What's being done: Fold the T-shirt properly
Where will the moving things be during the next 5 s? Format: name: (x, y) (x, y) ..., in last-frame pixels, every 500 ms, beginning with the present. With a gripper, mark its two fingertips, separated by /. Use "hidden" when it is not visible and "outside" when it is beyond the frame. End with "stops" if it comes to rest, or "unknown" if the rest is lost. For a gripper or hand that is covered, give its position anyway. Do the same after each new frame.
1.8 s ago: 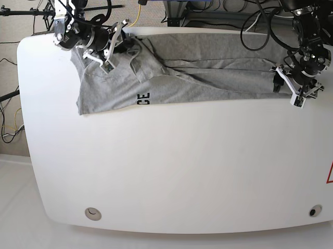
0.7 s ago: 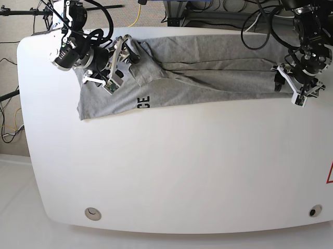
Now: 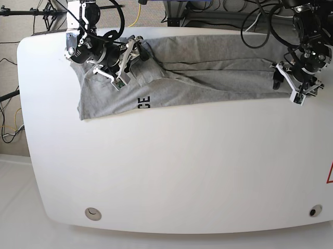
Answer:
grey T-shirt: (187, 72) (190, 79) (190, 80) (190, 80) (190, 80) (189, 80) (187, 81) (184, 82) (186, 84) (187, 86) (187, 87)
robot's left gripper: (295, 97)/(277, 90) (296, 97)/(278, 90) (295, 97)/(277, 90) (290, 94)/(272, 86) (277, 99)/(268, 94) (275, 83)/(273, 82) (269, 82)/(269, 81) (266, 88)/(266, 87) (269, 86)/(268, 86) (268, 86)/(268, 86) (273, 89)/(272, 88)
robot's right gripper: (145, 60)/(131, 68) (145, 74)/(132, 80) (155, 86)/(140, 94) (143, 87)/(129, 95) (140, 86)/(125, 95) (136, 83)/(122, 90) (135, 84)/(135, 84) (134, 79)/(134, 79) (131, 83)/(129, 84) (132, 87)/(130, 88) (135, 94)/(134, 94)

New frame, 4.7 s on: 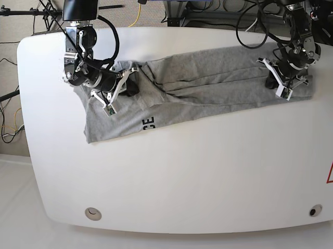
robot's left gripper: (269, 88)/(268, 87) (275, 89)/(274, 89) (272, 89)/(271, 89) (273, 89)/(272, 89) (284, 94)/(283, 93) (290, 96)/(290, 96) (290, 89)/(289, 89) (291, 90)/(291, 89) (309, 88)/(299, 86) (299, 87)/(299, 87) (295, 90)/(295, 90)
robot's right gripper: (135, 91)/(133, 91) (132, 93)/(130, 94) (127, 96)/(125, 97) (130, 99)/(128, 99) (121, 102)/(120, 102) (119, 101)/(118, 101) (123, 93)/(121, 93) (123, 85)/(121, 85) (125, 82)/(124, 83) (129, 81)/(128, 82) (130, 84)/(129, 84)

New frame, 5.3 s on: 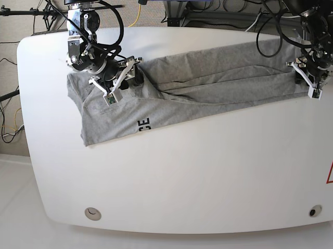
grey T-shirt: (185, 87) (184, 86) (184, 86) (184, 86) (182, 88) (181, 90) (189, 89) (196, 87) stops
robot's left gripper: (305, 87)/(298, 85) (313, 87)/(298, 83) (298, 91)/(297, 91) (305, 85)/(292, 83) (299, 86)/(286, 83) (298, 90)/(283, 88) (316, 94)/(298, 91) (318, 101)/(300, 99) (311, 104)/(296, 101) (321, 94)/(302, 95) (316, 92)/(298, 92)
robot's right gripper: (139, 83)/(128, 87) (130, 90)/(112, 96) (123, 95)/(123, 96) (130, 96)/(123, 98) (127, 101)/(121, 102) (121, 94)/(117, 96) (137, 92)/(131, 94) (130, 94)/(124, 96) (129, 96)/(124, 98) (131, 94)/(127, 96) (132, 94)/(127, 96)

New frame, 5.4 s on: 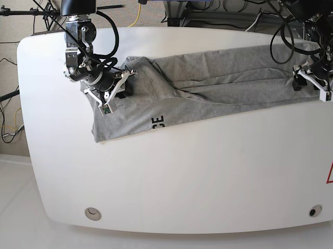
robot's left gripper: (315, 90)/(297, 91) (314, 89)/(297, 89) (316, 87)/(299, 88) (318, 89)/(303, 90) (322, 89)/(307, 92) (324, 87)/(308, 90) (322, 89)/(306, 92) (310, 95)/(308, 95) (309, 96)/(307, 96) (315, 99)/(312, 99) (299, 92)/(299, 92)

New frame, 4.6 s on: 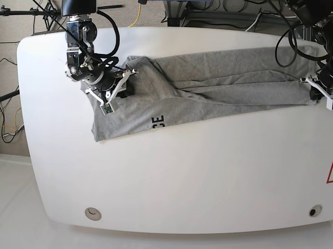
robot's left gripper: (315, 100)/(314, 100) (299, 93)/(298, 93) (290, 94)/(290, 94) (288, 93)/(288, 93) (312, 95)/(302, 94) (295, 93)/(293, 92) (289, 77)/(289, 77) (316, 87)/(311, 87) (312, 91)/(312, 91) (317, 89)/(311, 89) (332, 88)/(310, 88)

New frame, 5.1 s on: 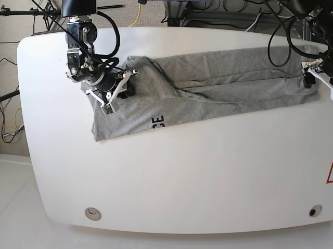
robot's left gripper: (331, 87)/(309, 88) (332, 80)/(315, 83) (329, 71)/(311, 75) (321, 75)/(303, 77) (324, 75)/(306, 78) (325, 77)/(307, 79) (321, 74)/(306, 76) (314, 76)/(313, 76) (314, 79)/(303, 80) (310, 79)/(302, 79) (312, 89)/(311, 89)

